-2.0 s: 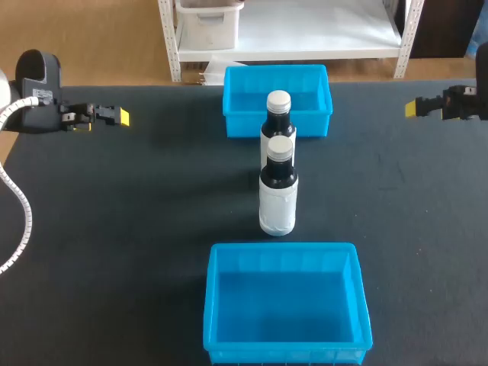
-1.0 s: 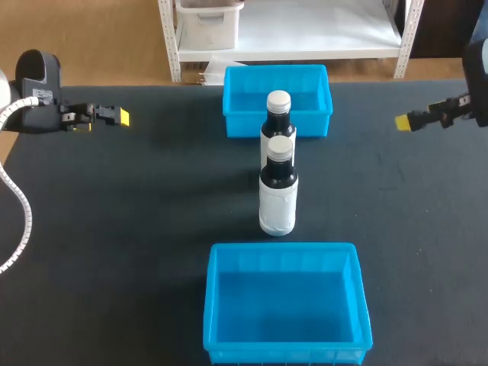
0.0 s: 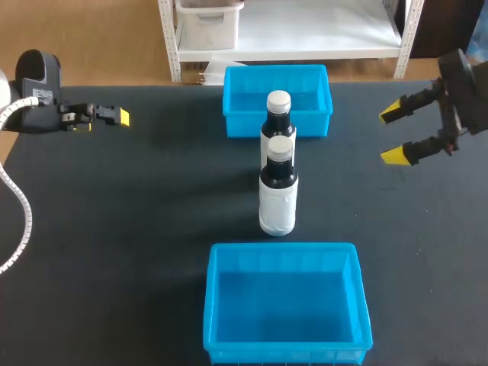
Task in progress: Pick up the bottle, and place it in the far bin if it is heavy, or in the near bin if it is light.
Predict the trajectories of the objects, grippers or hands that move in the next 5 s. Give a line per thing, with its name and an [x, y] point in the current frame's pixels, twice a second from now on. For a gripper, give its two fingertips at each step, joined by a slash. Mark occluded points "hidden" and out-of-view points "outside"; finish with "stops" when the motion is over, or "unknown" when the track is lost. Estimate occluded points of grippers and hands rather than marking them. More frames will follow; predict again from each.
dark bottle with white label and cap: [278, 187] [278, 187] [278, 187] [278, 187] [278, 187] [278, 187] [279, 186] [281, 180] [287, 159] [286, 179] [276, 209]
robot's right gripper: [383, 157]/[381, 121] [349, 170]/[342, 133] [311, 185]/[311, 147] [288, 185]/[287, 147] [275, 185]/[275, 149] [272, 186]/[272, 150] [270, 177]/[270, 158] [271, 169]/[271, 152] [279, 145]/[279, 126] [273, 162]/[272, 140] [264, 218]/[262, 193]

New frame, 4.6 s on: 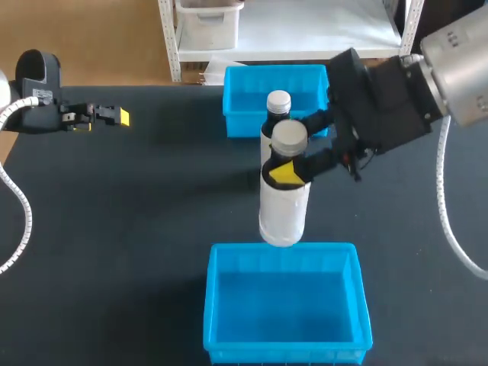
dark bottle with white label and cap: [285, 185] [273, 216] [261, 247] [252, 272] [252, 276] stops
robot's right gripper: [273, 172]/[272, 149] [258, 228]/[256, 203] [240, 253]/[237, 228] [239, 266]/[236, 242] [239, 270]/[236, 247] [240, 281]/[235, 242] [278, 266]/[271, 217] [340, 186]/[341, 144] [330, 145]/[331, 108] [302, 129]/[301, 97] [282, 131]/[281, 100]

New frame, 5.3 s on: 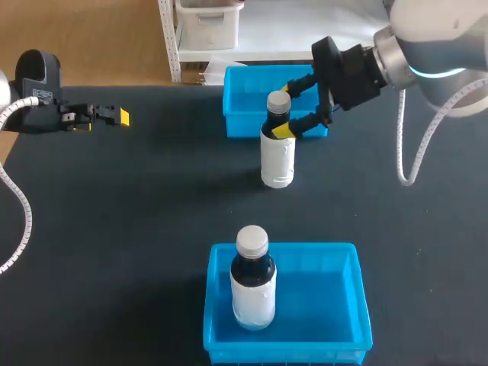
dark bottle with white label and cap: [278, 140] [278, 139] [278, 138] [288, 123] [305, 127] [316, 174] [326, 235] [325, 260] [320, 264] [318, 266] [318, 271]
robot's right gripper: [275, 133]/[275, 102] [273, 131]/[273, 110] [271, 126]/[272, 112] [281, 108]/[282, 92] [299, 109]/[299, 91] [314, 157]/[311, 135] [318, 228]/[317, 201] [320, 255]/[322, 228] [312, 253]/[313, 228] [311, 257]/[312, 232] [311, 262]/[312, 237]

